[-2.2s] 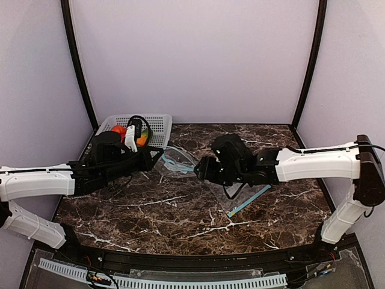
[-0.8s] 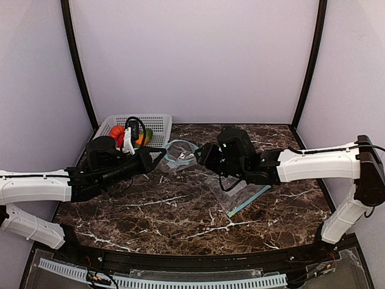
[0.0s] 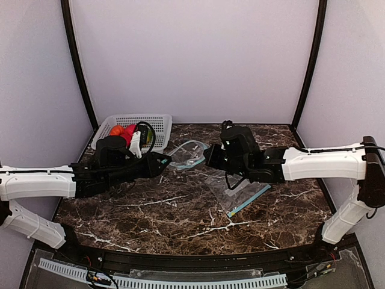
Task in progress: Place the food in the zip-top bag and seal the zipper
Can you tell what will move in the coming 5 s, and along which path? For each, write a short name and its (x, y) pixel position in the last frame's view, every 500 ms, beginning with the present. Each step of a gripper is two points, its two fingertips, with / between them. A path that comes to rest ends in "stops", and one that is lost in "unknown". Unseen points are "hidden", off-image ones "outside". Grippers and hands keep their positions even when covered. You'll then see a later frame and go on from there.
clear zip-top bag with blue zipper: (187, 157) (191, 163) (192, 166) (191, 169) (189, 171) (188, 172) (187, 172) (187, 171) (185, 168) stops
yellow-green fruit: hidden (133, 146) hidden hidden hidden hidden hidden (133, 123) (159, 120) (182, 135) (189, 158)
left gripper: (171, 158)/(171, 160) (158, 138)/(155, 145) (144, 130)/(141, 134) (141, 137)/(134, 141) (138, 142)/(129, 146) (141, 143)/(131, 147) (139, 139)/(130, 143) (140, 119)/(133, 125) (163, 116)/(160, 123) (182, 129)/(184, 137) (191, 154)/(193, 160)

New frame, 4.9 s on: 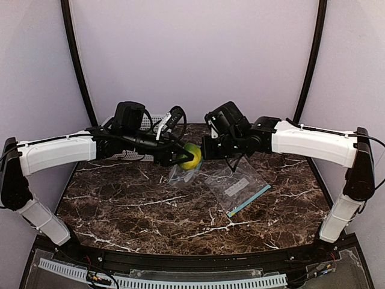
clear zip-top bag with blue zipper: (185, 166) (185, 165) (184, 164) (183, 165) (183, 166) (182, 170) (186, 176) (187, 177) (188, 177) (191, 175) (194, 173)
yellow-green fruit: (189, 157) (188, 166) (184, 164) (184, 165) (184, 166) (183, 175) (185, 182) (186, 183) (187, 183) (189, 181) (192, 180)
left gripper: (191, 152)/(193, 158) (191, 161)/(194, 168) (186, 159)/(190, 166) (187, 158)/(191, 167) (187, 155)/(192, 168) (186, 157)/(191, 165) (182, 162)/(187, 169) (178, 176)/(180, 182) (180, 186)/(181, 191) (181, 179)/(181, 182) (183, 176)/(183, 178)
right gripper: (202, 149)/(202, 152) (198, 152)/(199, 155) (195, 159)/(196, 161) (194, 163)/(195, 165) (194, 163)/(195, 165) (195, 163)/(196, 165) (195, 163)/(196, 165) (195, 163)/(196, 165) (196, 163)/(196, 166) (204, 162)/(204, 164) (205, 161)/(207, 163)

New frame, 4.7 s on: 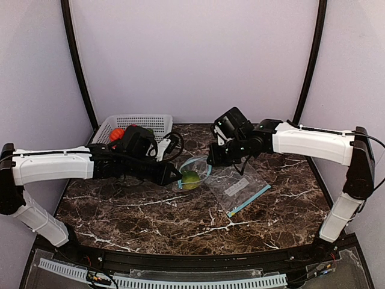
clear zip-top bag with blue zipper: (193, 174) (193, 175) (191, 179) (191, 176) (193, 181) (192, 182) stops
yellow-green fruit: (190, 180) (191, 182) (189, 185) (191, 180) (193, 185) (193, 187) (192, 188) (190, 190) stops
left gripper: (181, 175)/(181, 178) (185, 175)/(185, 178) (187, 175)/(187, 177) (176, 178)/(175, 180) (184, 180)/(184, 185) (192, 179)/(194, 187) (194, 174)/(194, 182) (194, 177)/(194, 186) (192, 181)/(192, 192) (192, 175)/(192, 184) (179, 154)/(179, 160)
right gripper: (208, 161)/(208, 163) (202, 163)/(203, 165) (195, 167)/(196, 169) (206, 166)/(207, 169) (202, 168)/(203, 170) stops

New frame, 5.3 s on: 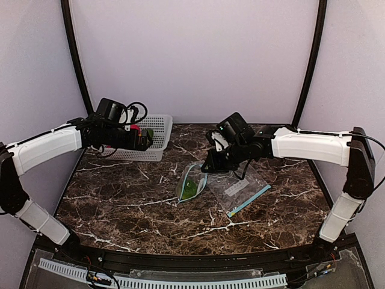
red apple: hidden (125, 140) (125, 140) (126, 140) (125, 138) (125, 130) (150, 140) (181, 170) (191, 181) stops
left gripper: (150, 138)/(150, 144) (138, 131)/(133, 139) (135, 132)/(124, 140) (133, 133)/(120, 140) (132, 131)/(119, 138) (131, 122)/(122, 129) (154, 132)/(153, 139) (182, 163)/(185, 170) (194, 174)/(198, 182) (192, 172)/(197, 179) (195, 173)/(200, 180)

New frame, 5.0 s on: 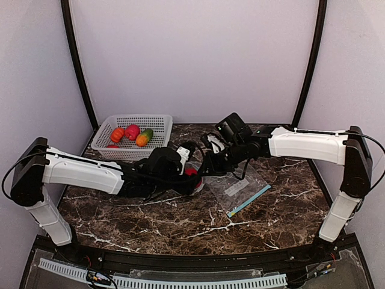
red apple: (191, 179) (193, 182) (191, 185) (190, 185) (190, 185) (188, 186) (192, 186) stops
left gripper: (195, 173)/(199, 180) (199, 174)/(205, 184) (197, 171)/(198, 181) (179, 183)/(180, 189) (176, 191)/(176, 194) (178, 193)/(178, 196) (181, 191)/(180, 194) stops
right gripper: (198, 172)/(199, 175) (198, 174)/(199, 176) (197, 175)/(199, 177) (197, 175)/(199, 177) (197, 175)/(199, 177) (197, 175)/(199, 177) (198, 175)/(205, 179) (196, 174)/(209, 182) (190, 185)/(201, 193) (184, 185)/(195, 194) (184, 187)/(194, 196)

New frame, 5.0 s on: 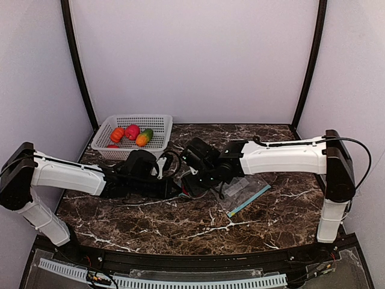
clear zip-top bag with blue zipper: (193, 184) (193, 184) (192, 183) (191, 185) (187, 189) (188, 189) (189, 191) (195, 198) (199, 210) (196, 217) (190, 214)
yellow-green fruit: hidden hidden (189, 186) (188, 191) (178, 196) (178, 197) (179, 199) (184, 206) (186, 218) (184, 224) (179, 220)
red apple: (192, 187) (192, 186) hidden hidden (196, 182) (194, 183) (195, 185) (203, 192) (207, 206) (206, 215) (200, 210)
left gripper: (182, 190)/(181, 193) (182, 190)/(181, 193) (182, 189)/(182, 192) (183, 186)/(183, 189) (183, 185)/(183, 187) (182, 187)/(181, 189) (182, 189)/(182, 191) (187, 193)/(187, 195) (189, 204)/(188, 206) (188, 211)/(188, 213) (189, 208)/(189, 210)
right gripper: (184, 187)/(194, 196) (185, 184)/(195, 194) (188, 179)/(197, 188) (184, 182)/(194, 189) (184, 180)/(193, 190) (196, 174)/(206, 182) (194, 183)/(209, 187) (198, 188)/(217, 191) (204, 200)/(224, 203) (206, 212)/(223, 214) (204, 213)/(219, 214)

